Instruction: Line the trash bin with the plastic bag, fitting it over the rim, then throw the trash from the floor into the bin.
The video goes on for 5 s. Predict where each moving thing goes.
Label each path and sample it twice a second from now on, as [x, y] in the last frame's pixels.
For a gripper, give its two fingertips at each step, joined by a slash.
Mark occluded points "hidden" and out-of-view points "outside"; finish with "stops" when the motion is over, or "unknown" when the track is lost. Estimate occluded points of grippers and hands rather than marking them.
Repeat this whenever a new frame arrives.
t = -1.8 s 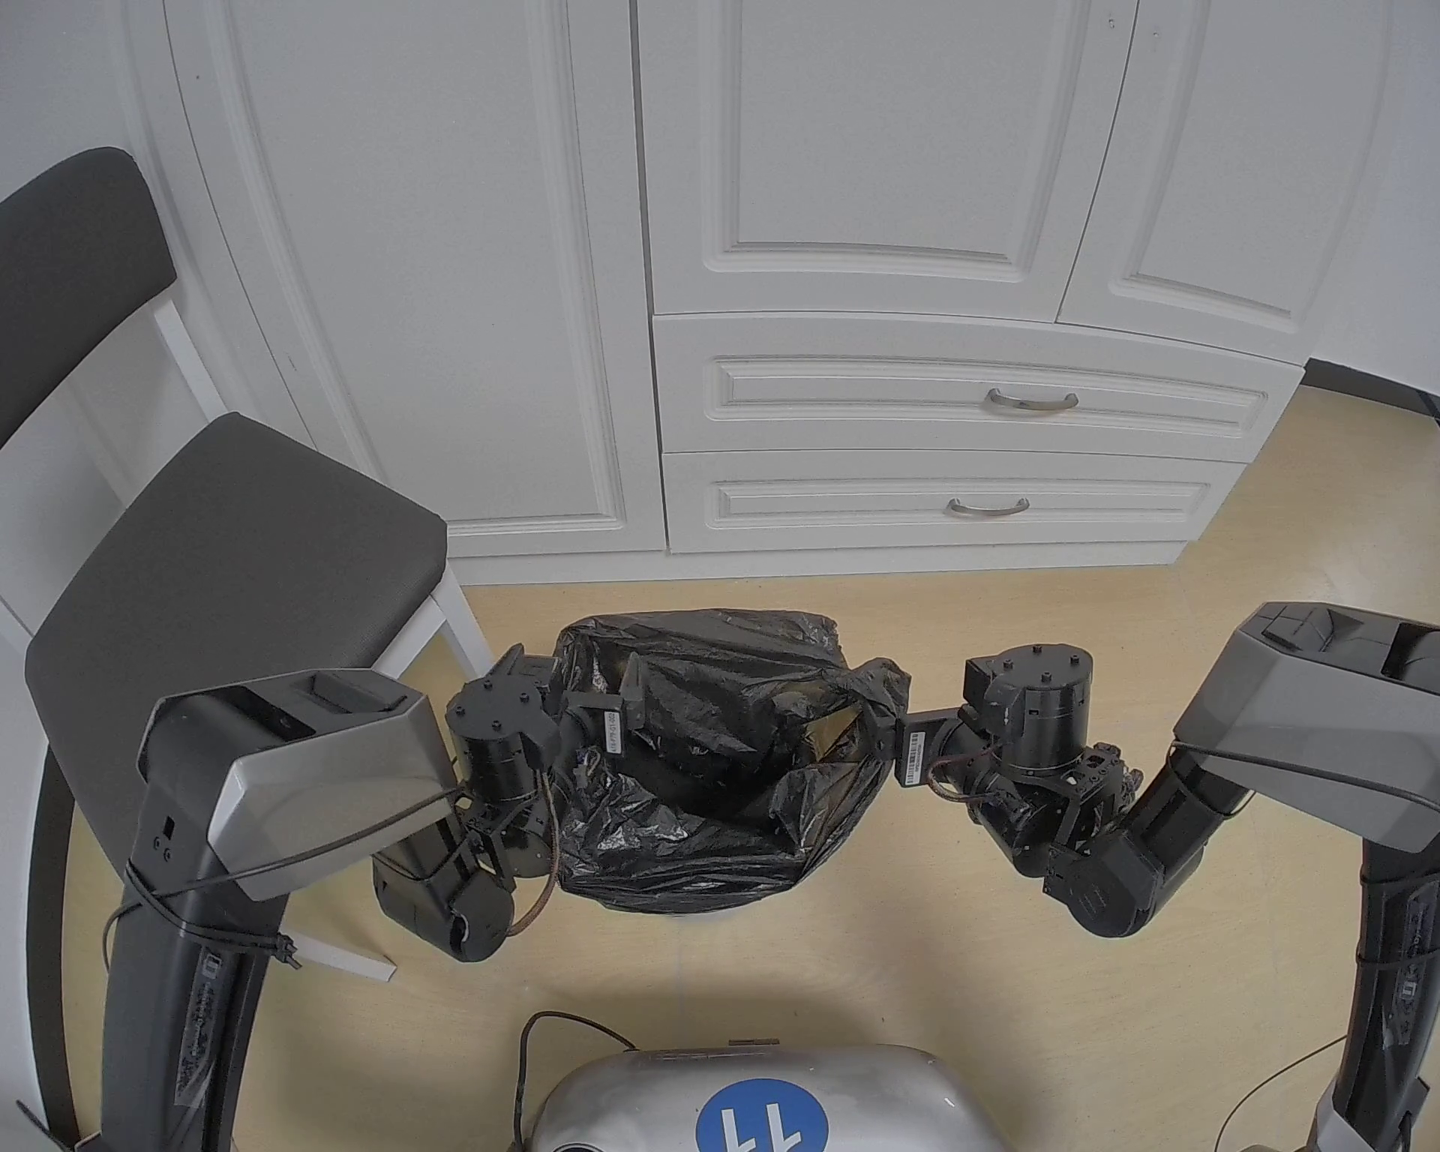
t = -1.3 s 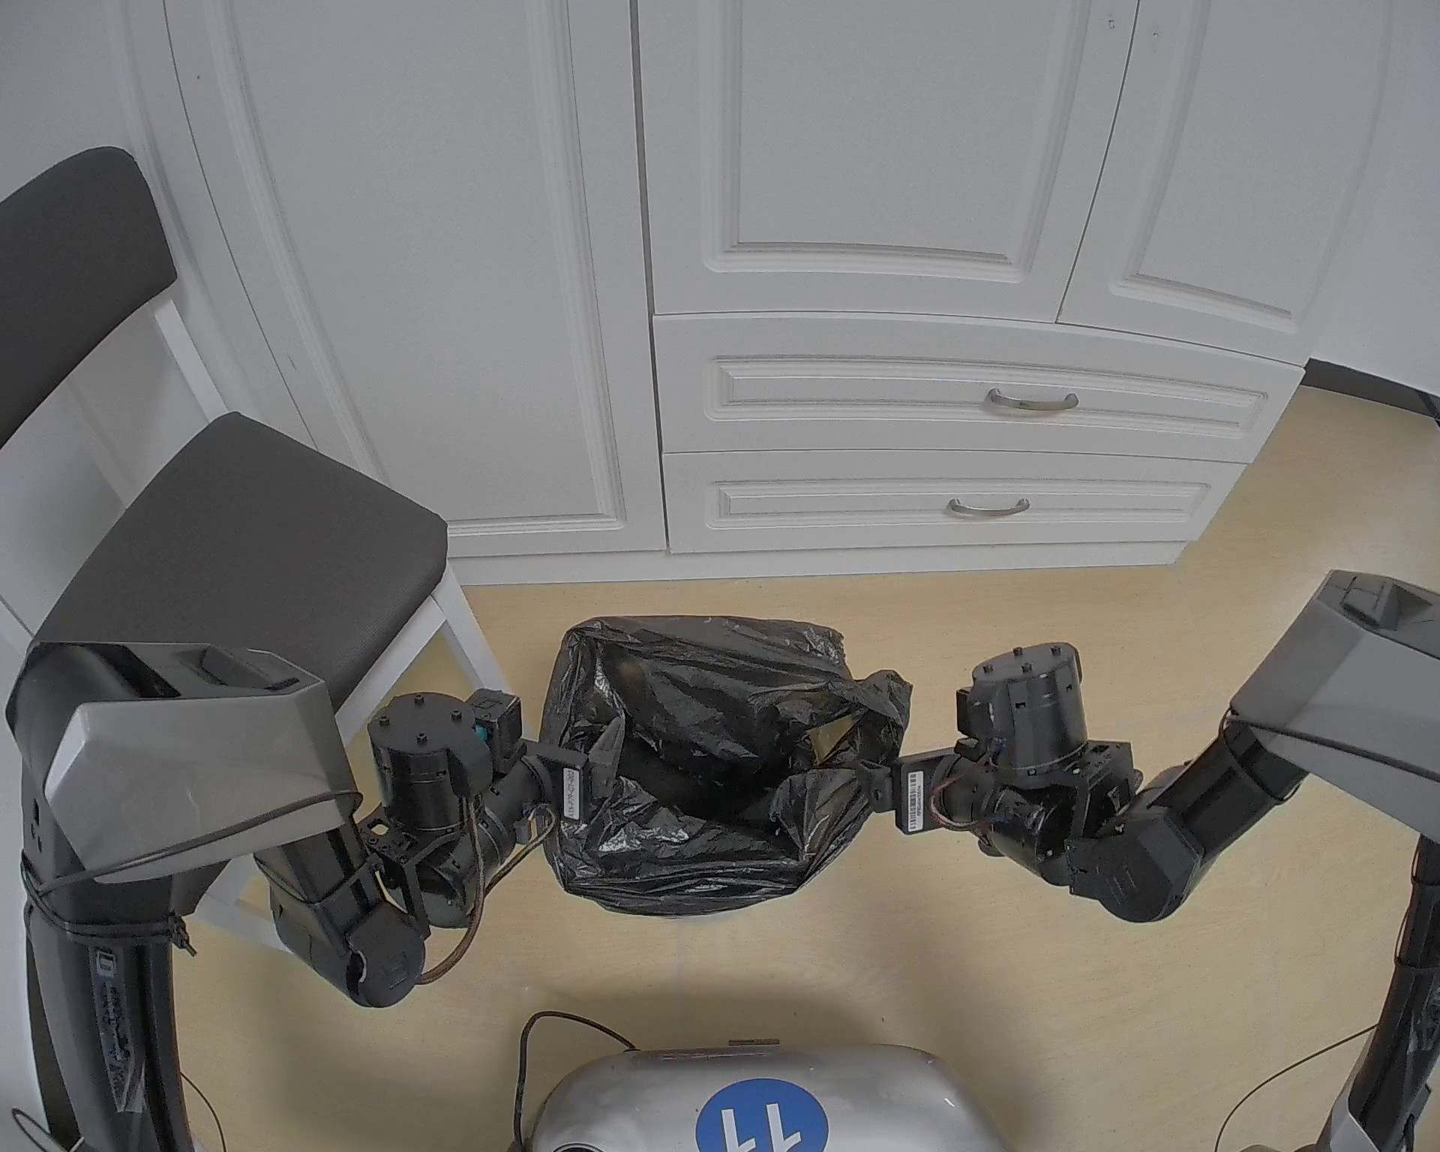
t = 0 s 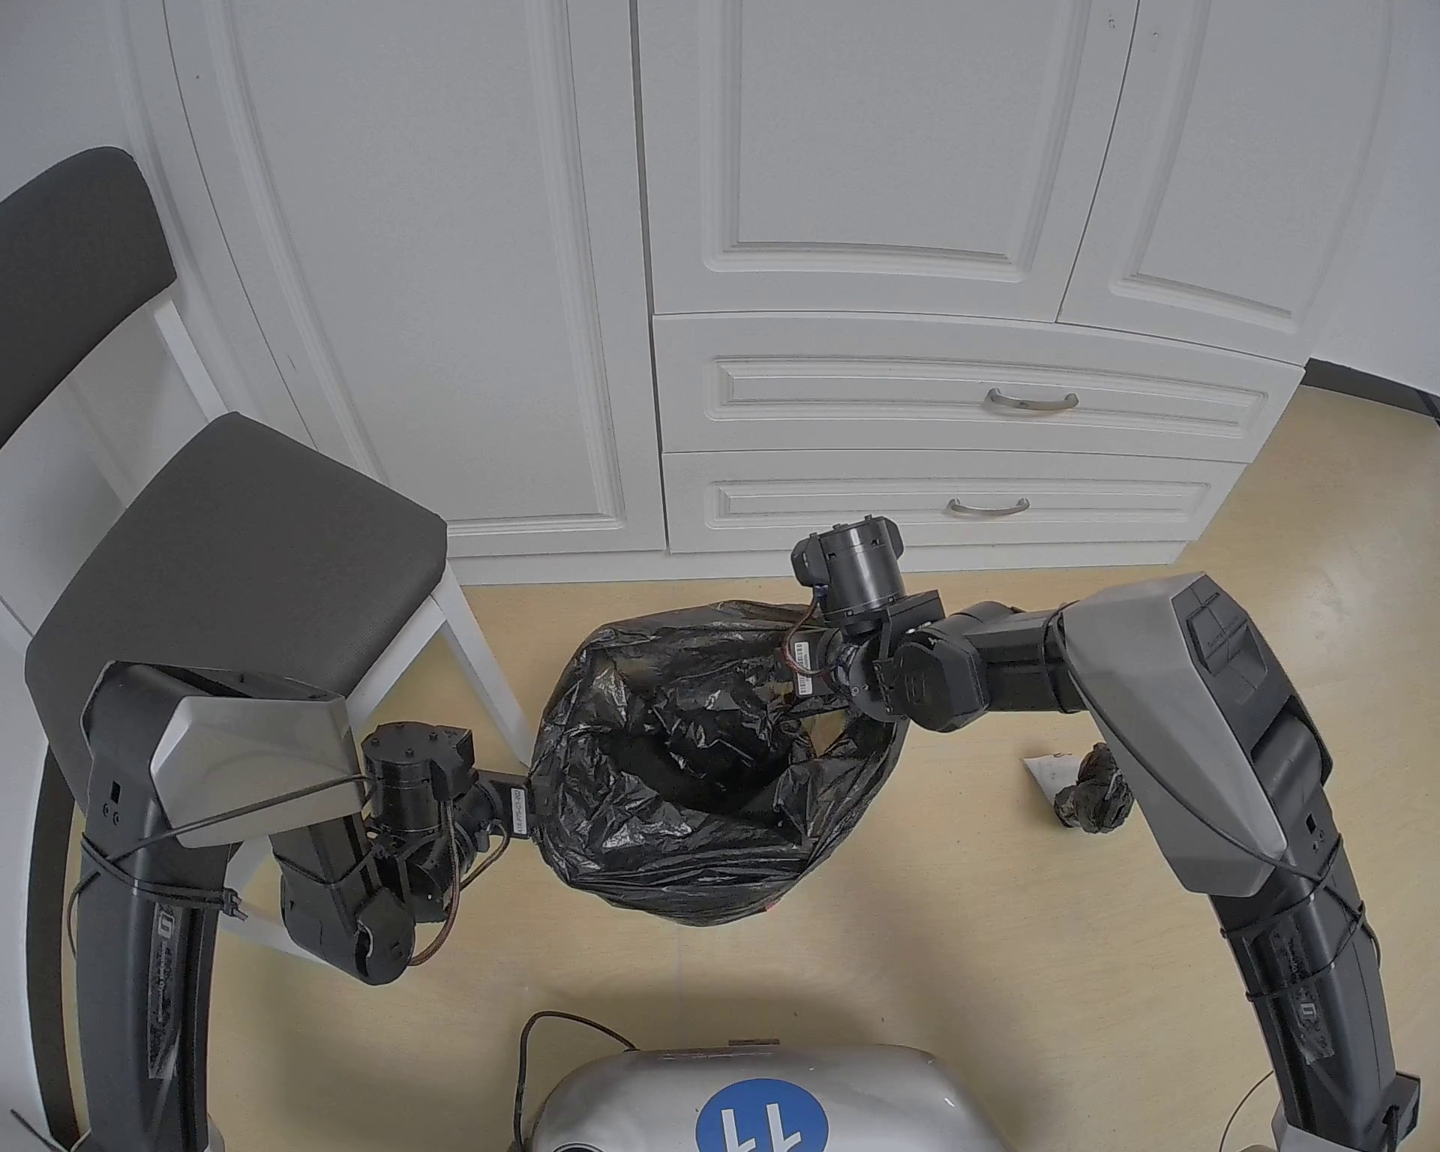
black plastic bag: [711, 758] [697, 750] [688, 748] [702, 763] [702, 774] [700, 774] [696, 782] [688, 790] [699, 796] stops
robot's left gripper: [449, 747]/[548, 761] [419, 734]/[515, 743] [406, 716]/[501, 721] [436, 713]/[529, 713] [432, 726]/[525, 728] [420, 716]/[519, 724] [420, 717]/[519, 728] [422, 731]/[519, 741] [447, 794]/[540, 810] [449, 798]/[542, 815] [442, 777]/[539, 797]
robot's right gripper: [790, 652]/[892, 639] [792, 614]/[892, 610] [775, 598]/[876, 597] [822, 619]/[917, 620] [826, 628]/[920, 629] [842, 653]/[944, 638] [877, 718]/[973, 701] [869, 758]/[960, 743] [863, 786]/[953, 769] [905, 743]/[999, 720] [874, 688]/[976, 658]

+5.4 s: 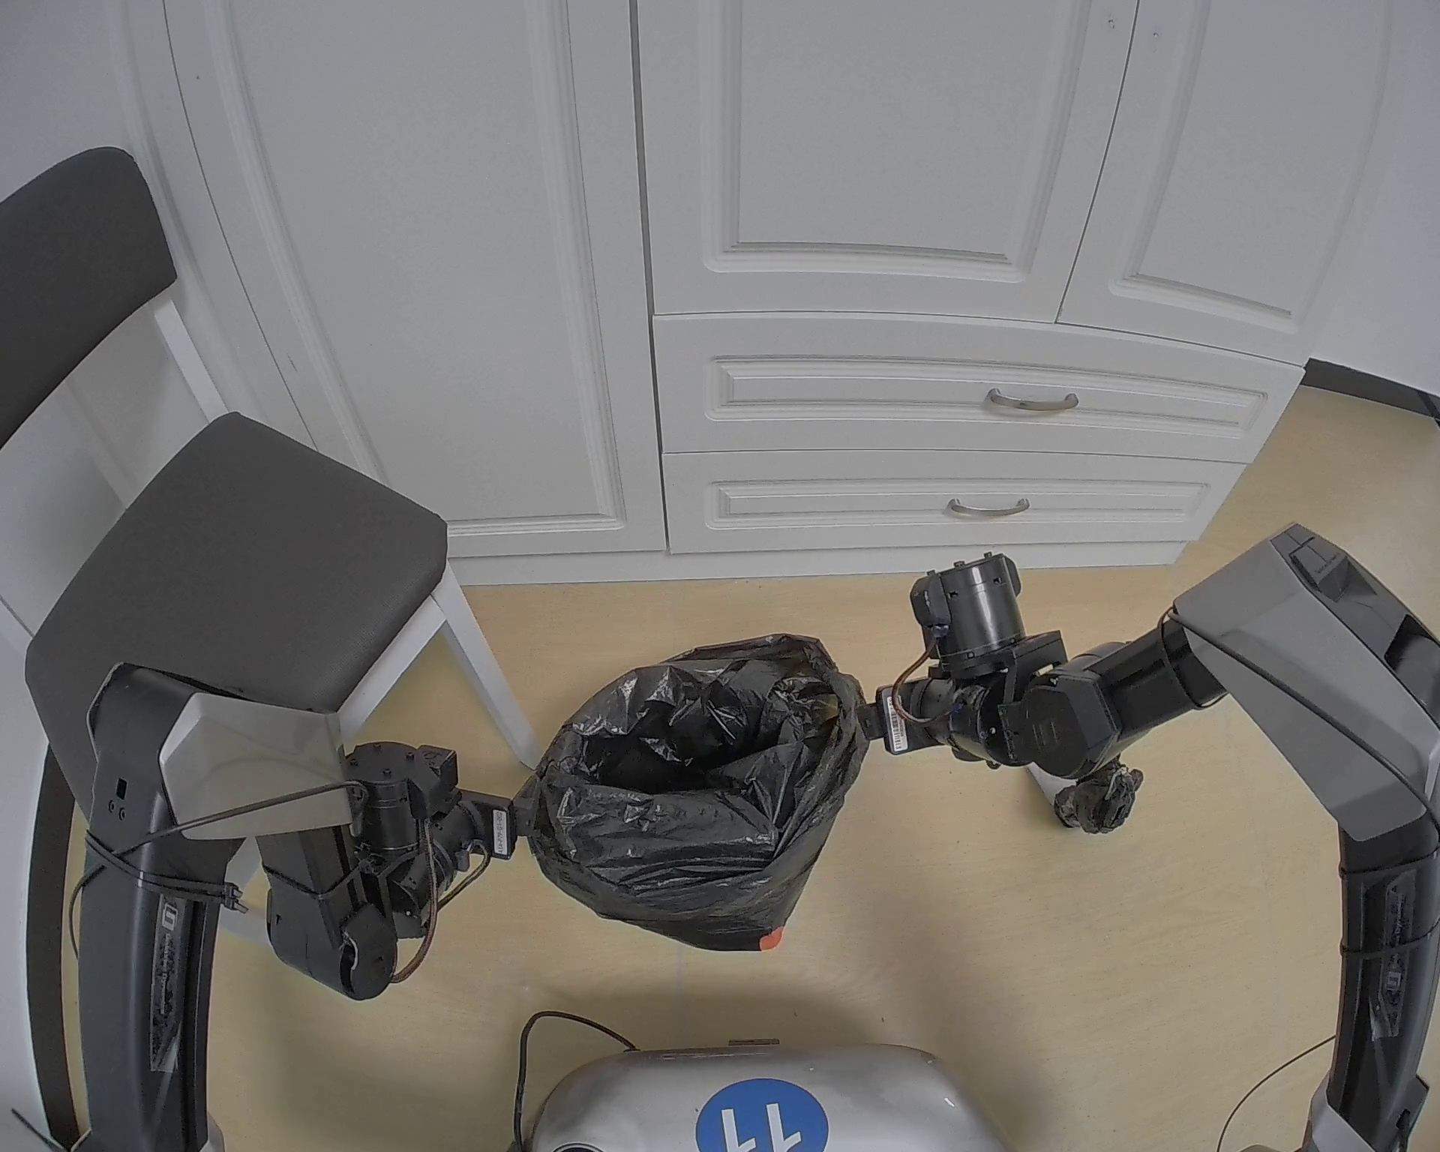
robot's left gripper: [435, 764]/[532, 783] [434, 765]/[533, 785] [438, 766]/[538, 786] [432, 754]/[532, 772] [423, 723]/[527, 745] [416, 663]/[523, 705] [298, 529]/[406, 559] [236, 489]/[336, 507] stops
robot's right gripper: [866, 710]/[967, 686] [855, 712]/[952, 708] [846, 795]/[936, 787] [854, 791]/[942, 790] [900, 780]/[993, 763] [840, 734]/[950, 677] [674, 814]/[766, 731] [635, 844]/[712, 770] [667, 825]/[688, 809] [669, 878]/[673, 874] [651, 951]/[655, 947]

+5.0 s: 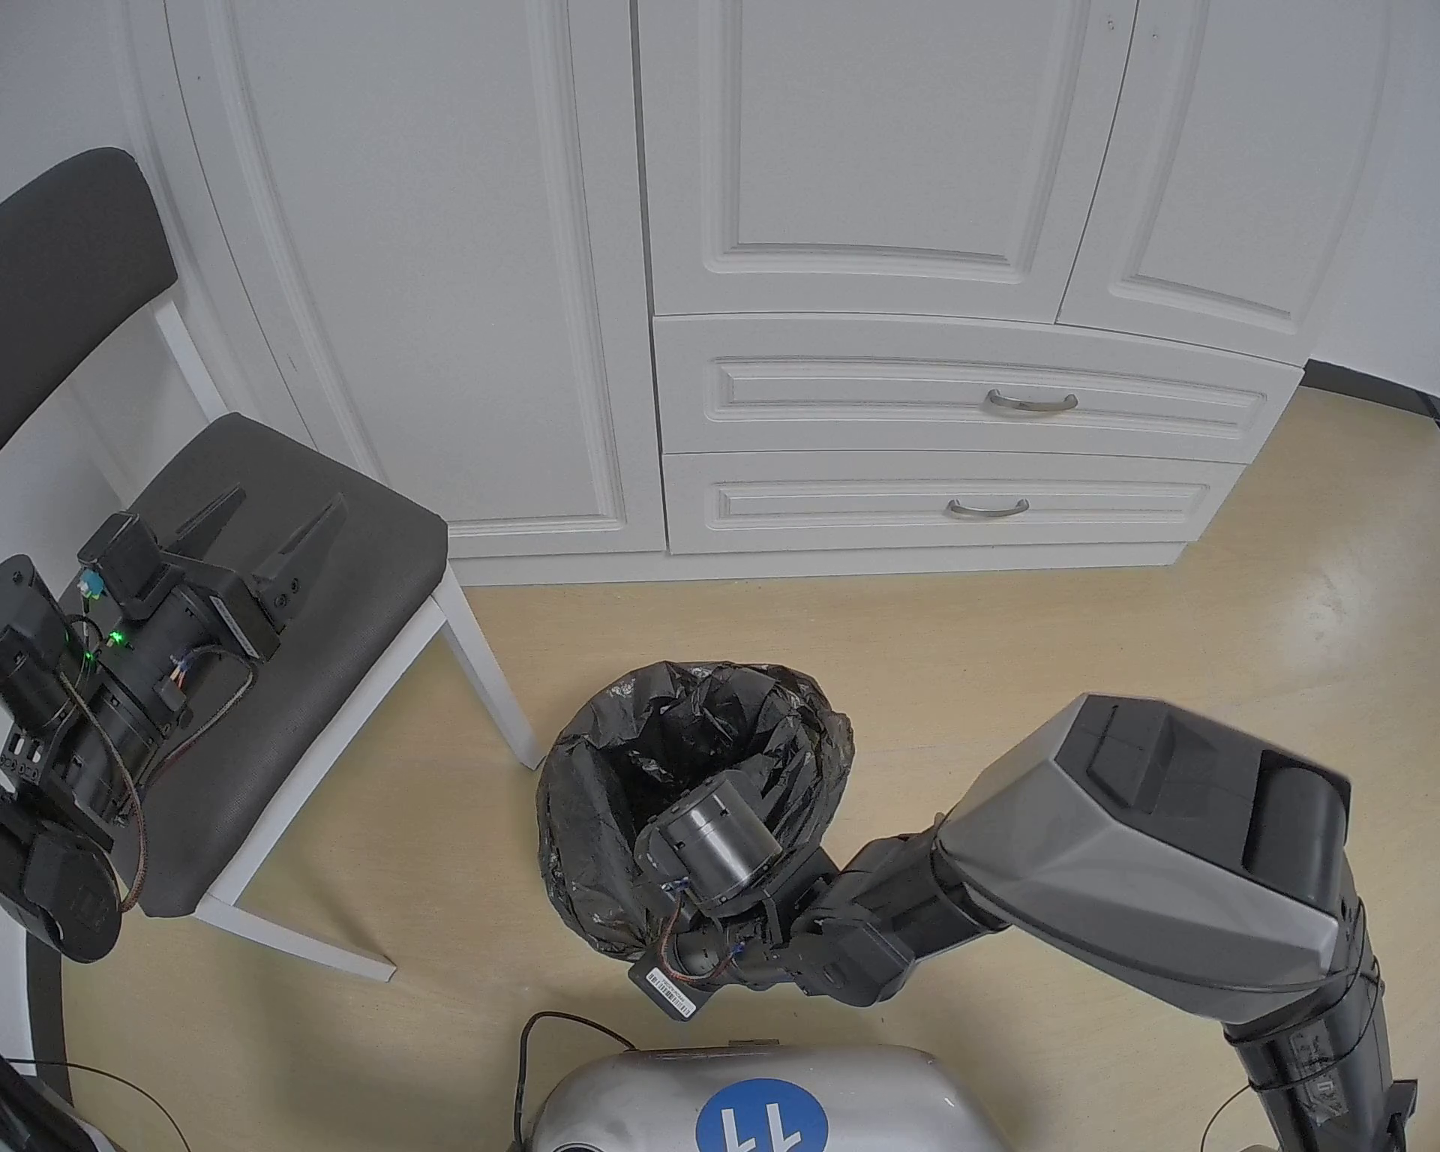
black plastic bag: [693, 810] [693, 803] [707, 783] [720, 768] [731, 770] stops
small trash bin: [693, 812] [693, 805] [707, 788] [720, 774] stops
robot's left gripper: [239, 497]/[334, 507] [242, 496]/[338, 505] [243, 499]/[339, 509] [244, 501]/[340, 511] [249, 504]/[345, 515] [254, 510]/[350, 522] [252, 509]/[348, 520] [254, 512]/[350, 522] stops
robot's right gripper: [651, 951]/[655, 947] [678, 932]/[682, 928] [749, 883]/[753, 880] [803, 860]/[808, 856] [840, 859]/[844, 856] [848, 878]/[877, 853] [867, 837]/[949, 761] [783, 713]/[880, 657] [772, 735]/[862, 690] [828, 721]/[920, 678] [806, 720]/[901, 671]

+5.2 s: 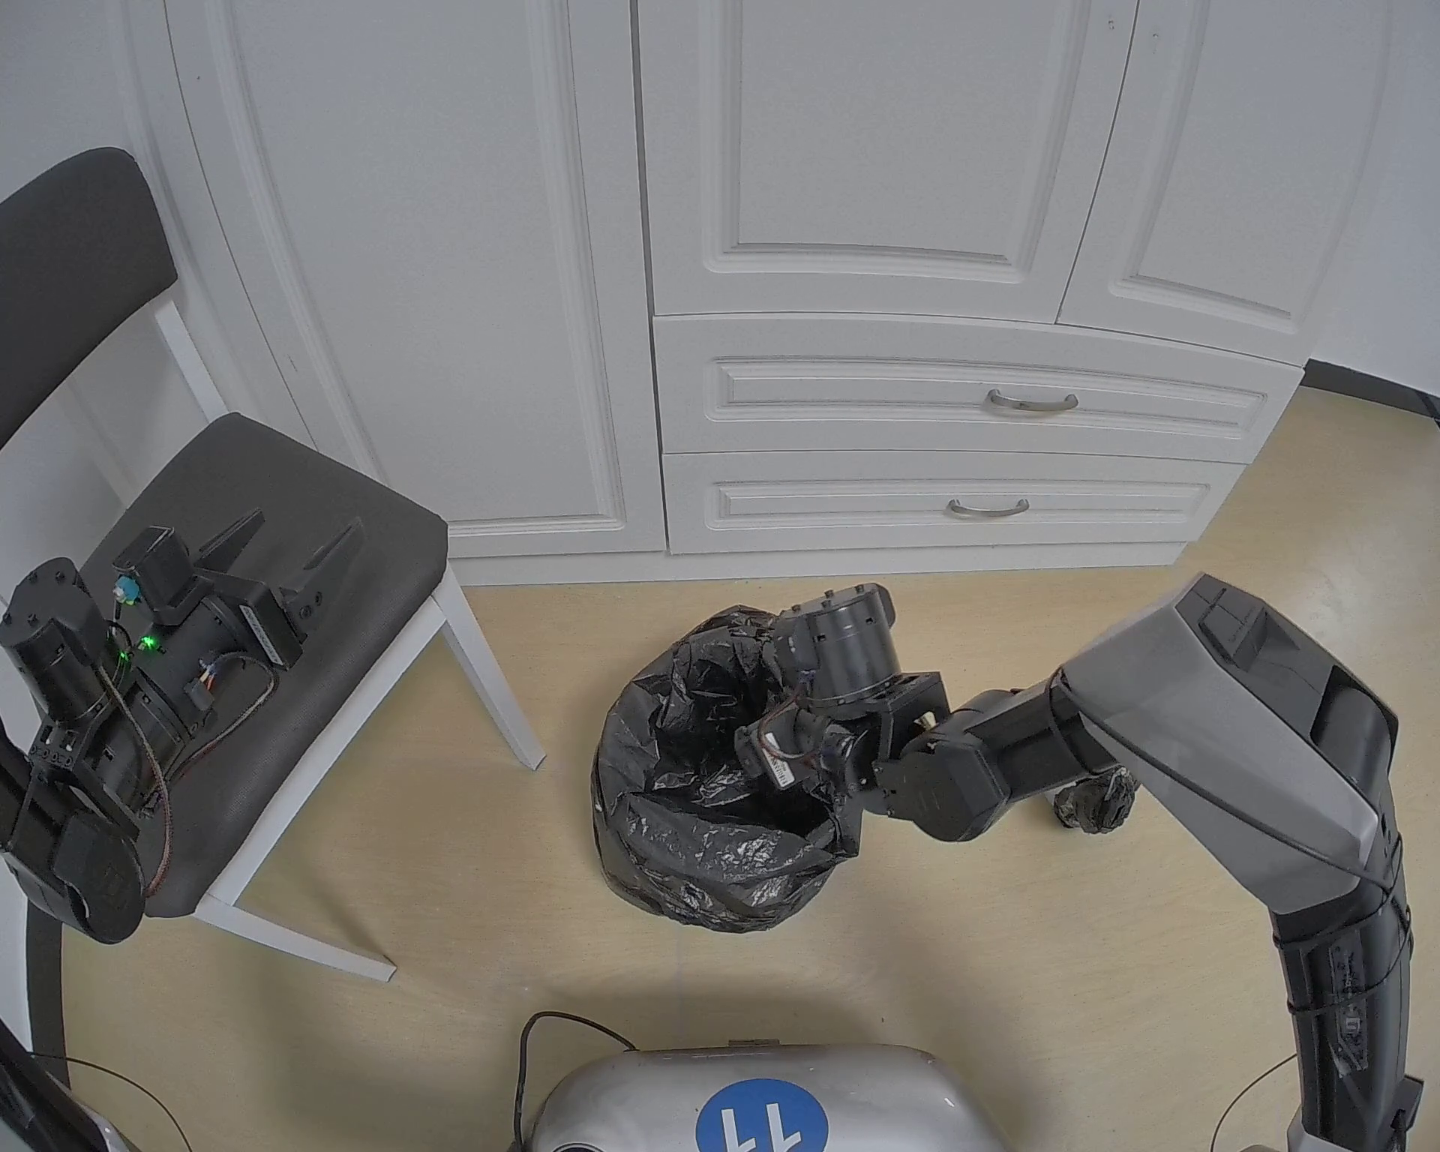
robot's left gripper: [258, 520]/[352, 530] [254, 518]/[348, 527] [249, 516]/[343, 525] [244, 511]/[338, 519] [247, 515]/[341, 523] [249, 519]/[343, 526] [249, 521]/[343, 529] [248, 519]/[342, 527] [250, 523]/[344, 531] [254, 533]/[352, 549] [186, 562]/[296, 580]
robot's right gripper: [746, 731]/[846, 674] [741, 788]/[746, 785] [700, 871]/[704, 868] [693, 859]/[697, 856] [795, 786]/[800, 783] [844, 776]/[849, 774] [749, 798]/[754, 795] [679, 856]/[683, 853] [738, 810]/[743, 807] [881, 679]/[1007, 615] [1255, 583]/[1346, 560]

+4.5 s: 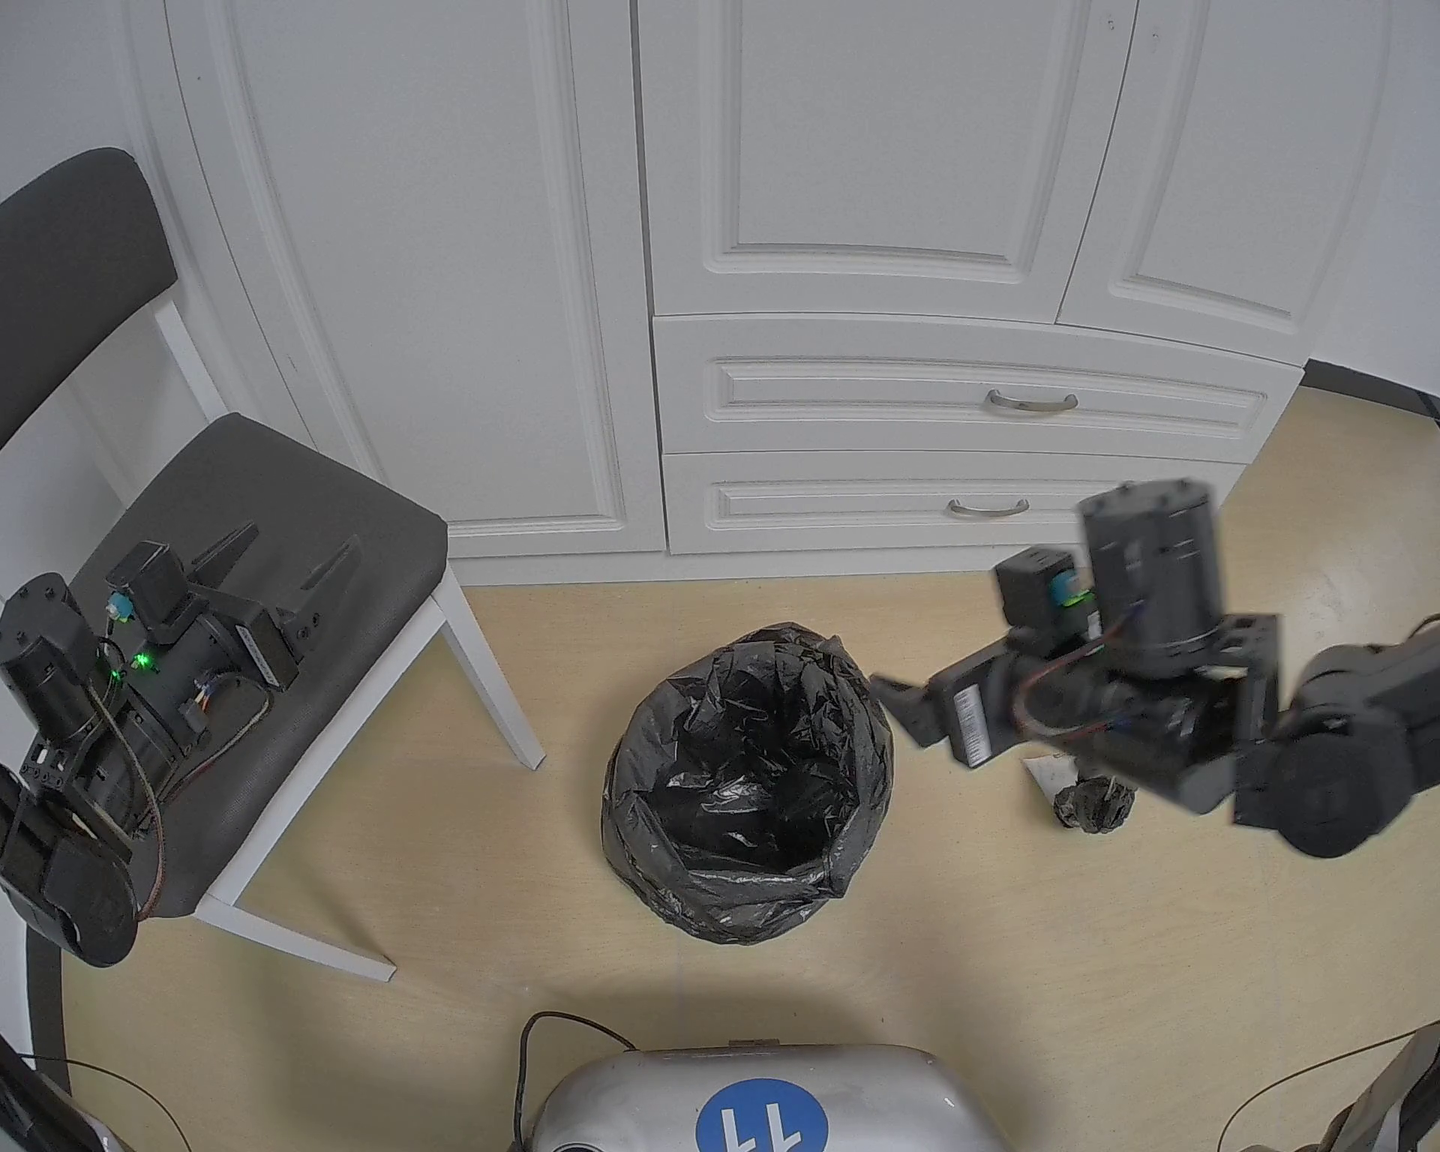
crumpled black and white trash: [1084, 790] [1084, 790] [1084, 790] [1084, 790] [1084, 790] [1086, 794] [1083, 792] [1085, 779] [1086, 710] [1032, 580] [848, 568]
robot's left gripper: [254, 533]/[352, 549] [186, 562]/[296, 580] [124, 533]/[239, 552] [42, 476]/[153, 478] [18, 467]/[127, 464] [9, 472]/[115, 467] [2, 474]/[108, 467] outside/[103, 470] outside/[93, 460] outside/[85, 446] outside/[101, 448]
robot's right gripper: [881, 679]/[1007, 615] [1255, 583]/[1346, 560] [1158, 651]/[1250, 633] [1087, 758]/[1168, 751] [1075, 777]/[1150, 787] [1069, 813]/[1141, 821] [1059, 822]/[1130, 830] [1093, 826]/[1100, 826] [1112, 765]/[1120, 766] [1074, 644]/[1083, 642] [871, 611]/[884, 608]

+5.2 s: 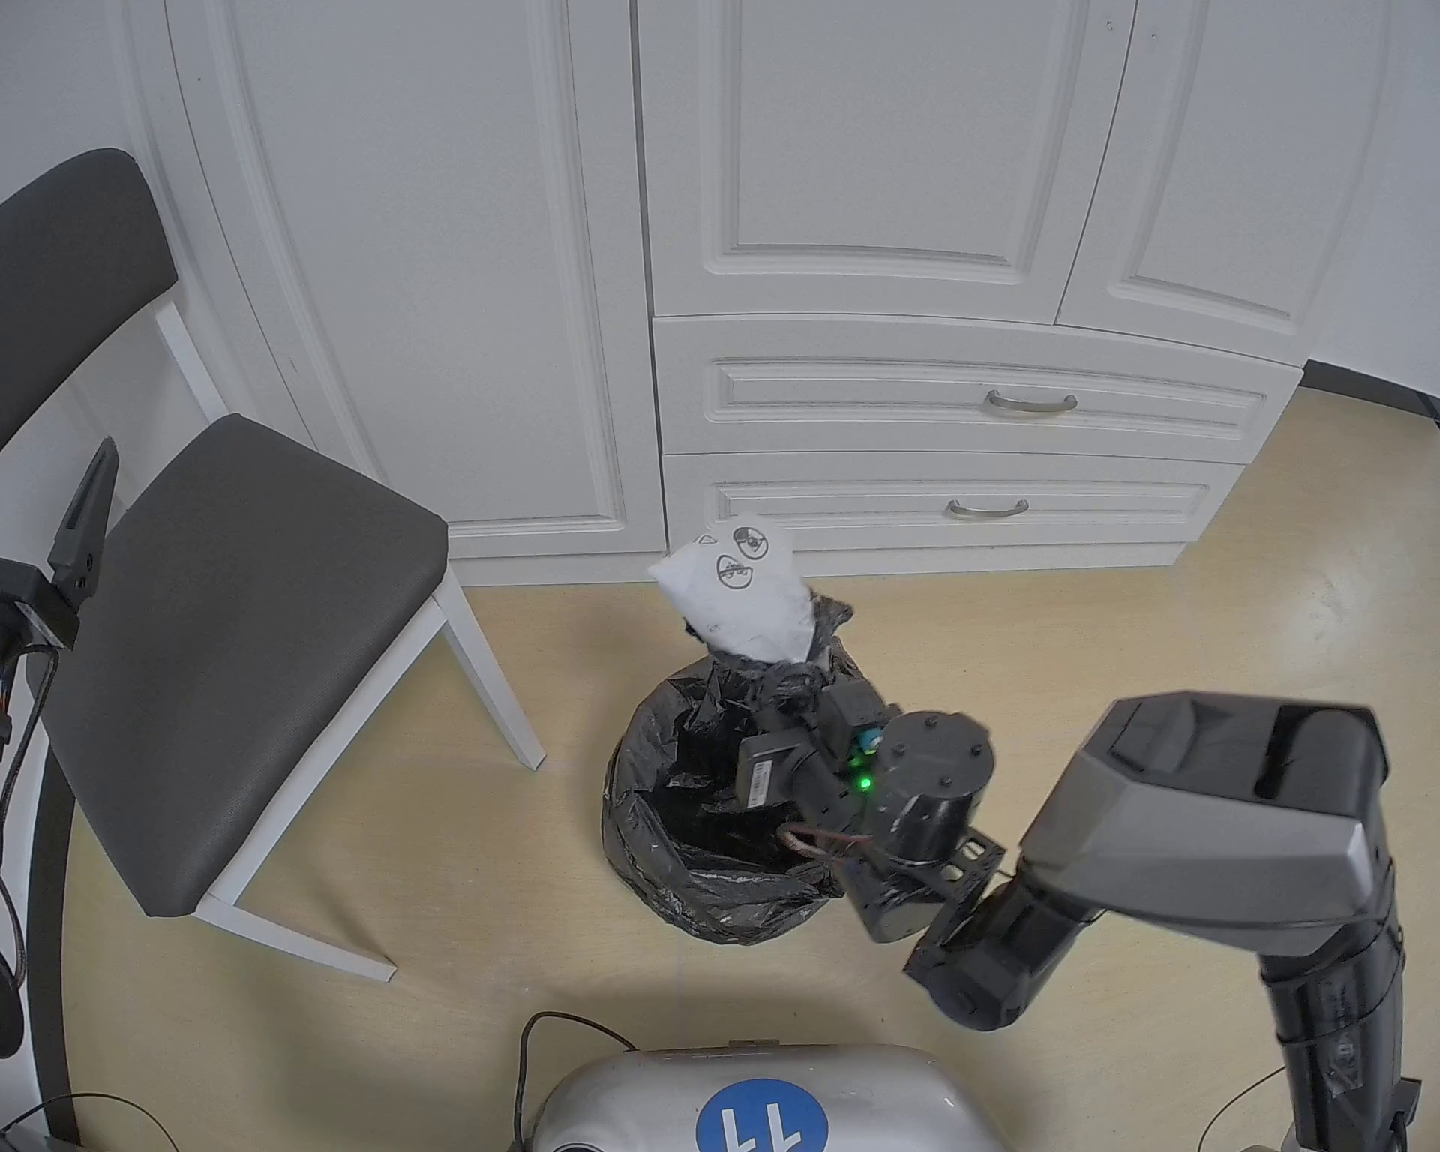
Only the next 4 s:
crumpled black and white trash: [749, 598] [736, 694] [737, 727] [734, 775] [731, 805] stops
robot's left gripper: outside/[105, 451] outside/[107, 452] outside/[109, 454] outside/[109, 454] outside/[108, 454] [18, 460]/[128, 473] [62, 554]/[155, 548] [8, 554]/[89, 536] outside
robot's right gripper: [765, 675]/[777, 672] [737, 764]/[748, 762] [752, 789]/[762, 787] [709, 808]/[807, 787] [724, 782]/[825, 761] [840, 699]/[952, 662] [1055, 592]/[1170, 570] [1373, 472]/outside outside

